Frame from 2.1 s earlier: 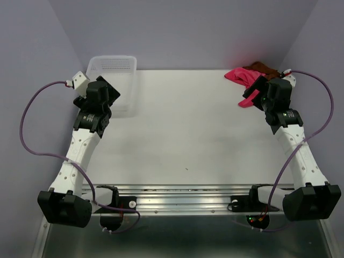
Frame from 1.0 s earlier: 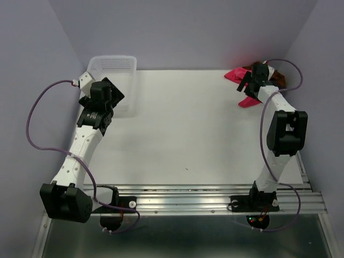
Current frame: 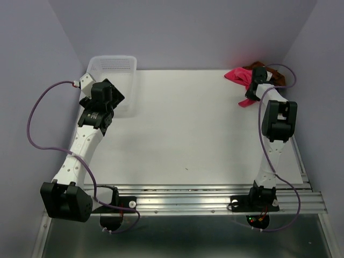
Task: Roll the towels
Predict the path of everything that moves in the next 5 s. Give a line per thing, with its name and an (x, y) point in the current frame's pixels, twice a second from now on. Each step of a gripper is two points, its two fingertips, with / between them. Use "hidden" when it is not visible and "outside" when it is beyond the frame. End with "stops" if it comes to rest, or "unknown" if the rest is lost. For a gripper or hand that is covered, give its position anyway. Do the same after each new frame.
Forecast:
pink towel: (247, 83) (248, 74) (247, 64) (218, 61) (183, 89) (183, 122) stops
robot's left gripper: (101, 106)/(116, 94) (101, 106)/(116, 94) (104, 105)/(119, 93) (106, 102)/(121, 90) (105, 101)/(120, 89) (129, 110)/(145, 101) (137, 129)/(152, 120) (137, 144)/(150, 133) (137, 140)/(144, 133) (144, 134)/(144, 134) (142, 133)/(142, 133)
robot's right gripper: (253, 99)/(253, 99) (259, 66)/(259, 66) (256, 38)/(256, 38) (213, 26)/(213, 26) (207, 53)/(207, 53) (228, 115)/(246, 115) (234, 103)/(252, 108) (234, 103)/(251, 109) (233, 102)/(250, 109) (234, 103)/(251, 109) (233, 122)/(250, 129)

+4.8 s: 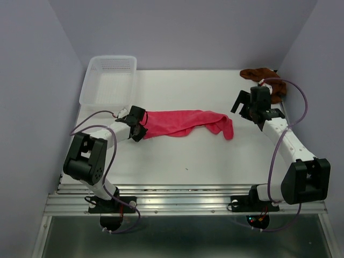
pink towel: (184, 123) (184, 123) (184, 123) (184, 123) (185, 123) (189, 117) (195, 116) (194, 130) (196, 130) (197, 117) (197, 117)
robot's left gripper: (143, 136)/(143, 136) (141, 132)/(141, 132) (141, 131)/(141, 131) (141, 132)/(141, 132) (141, 131)/(141, 131) (131, 100)/(131, 100) (118, 103)/(118, 103) (131, 113)/(131, 113) (144, 105)/(144, 105) (144, 94)/(144, 94) (144, 95)/(144, 95)
robot's right gripper: (235, 108)/(252, 116) (228, 132)/(244, 141) (226, 133)/(236, 142) (227, 135)/(231, 140) (232, 132)/(232, 132) (258, 99)/(258, 99) (291, 100)/(291, 100) (280, 113)/(280, 113) (266, 115)/(266, 115) (258, 95)/(258, 95) (254, 99)/(254, 99)

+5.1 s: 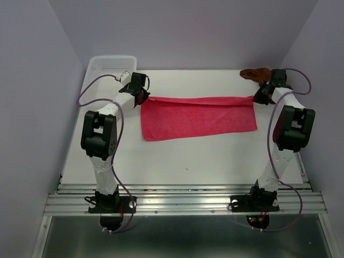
pink towel: (197, 117) (196, 120) (197, 123) (198, 124) (198, 124) (198, 124) (198, 124) (196, 125) (197, 126) (200, 126) (202, 125)
robot's left gripper: (144, 98)/(144, 98) (141, 105)/(141, 105) (141, 117)/(141, 117) (141, 124)/(141, 124) (142, 130)/(142, 130) (142, 135)/(142, 135) (135, 139)/(143, 133) (136, 125)/(150, 114) (144, 126)/(157, 118) (139, 131)/(152, 122) (139, 131)/(152, 123)
robot's right gripper: (255, 101)/(255, 101) (257, 108)/(257, 108) (259, 113)/(259, 113) (261, 116)/(261, 116) (262, 120)/(262, 120) (259, 125)/(259, 125) (256, 125)/(265, 129) (245, 106)/(261, 112) (232, 120)/(247, 126) (240, 120)/(255, 127) (244, 114)/(260, 120)

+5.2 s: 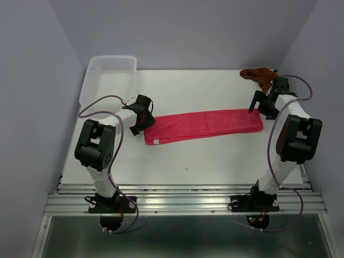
pink towel: (203, 125) (204, 125) (206, 125) (208, 124) (202, 124) (193, 126) (187, 128) (185, 129) (184, 130) stops
robot's left gripper: (139, 132)/(151, 125) (145, 130)/(147, 129) (148, 129)/(148, 129) (160, 127)/(160, 127) (159, 130)/(159, 130) (158, 132)/(158, 132) (158, 132)/(158, 132) (158, 132)/(158, 132) (159, 132)/(159, 132) (157, 133)/(158, 133) (146, 136)/(155, 130)
robot's right gripper: (250, 112)/(266, 118) (254, 120)/(262, 123) (258, 122)/(258, 122) (267, 109)/(267, 109) (225, 106)/(225, 106) (191, 112)/(191, 112) (170, 120)/(170, 120) (165, 120)/(165, 120) (163, 124)/(163, 124) (158, 127)/(161, 127) (154, 125)/(166, 126)

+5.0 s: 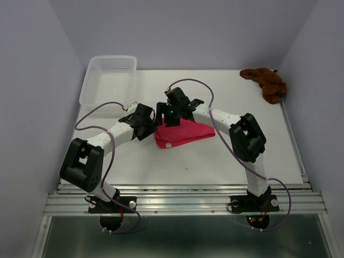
pink towel: (183, 132) (184, 129) (185, 129) (190, 130) (189, 129) (188, 127) (187, 126) (187, 126) (187, 126) (186, 126) (184, 129)
robot's left gripper: (146, 136)/(155, 130) (152, 128)/(167, 120) (161, 141)/(175, 135) (164, 127)/(179, 122) (176, 112)/(190, 113) (180, 106)/(194, 107) (173, 102)/(188, 102) (161, 126)/(177, 122) (175, 149)/(184, 144) (177, 148)/(177, 148) (176, 151)/(176, 151)
robot's right gripper: (154, 125)/(166, 126) (180, 106)/(195, 109) (192, 112)/(205, 116) (202, 126)/(217, 132) (192, 142)/(207, 146) (181, 147)/(197, 151) (187, 130)/(204, 131) (205, 73)/(223, 66) (199, 117)/(205, 100) (199, 155)/(197, 137) (197, 158)/(193, 143)

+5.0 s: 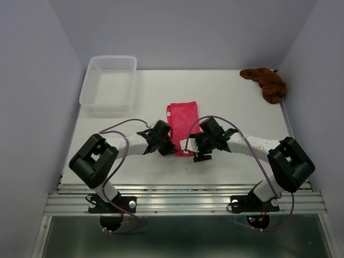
robot's left gripper: (176, 151)/(176, 151) (176, 153)/(176, 153) (174, 150)/(174, 150) (170, 146)/(173, 143) (162, 148)/(173, 137) (161, 146)/(173, 136) (163, 148)/(176, 140) (163, 146)/(176, 139) (168, 143)/(175, 139) (172, 141)/(175, 139) (176, 142)/(176, 141)
robot's right gripper: (197, 158)/(193, 143) (195, 154)/(195, 153) (193, 151)/(193, 151) (191, 149)/(191, 149) (190, 146)/(190, 146) (190, 142)/(190, 142) (190, 138)/(190, 138) (191, 138)/(191, 138) (192, 137)/(193, 136) (201, 133)/(202, 121) (197, 149)/(194, 134)

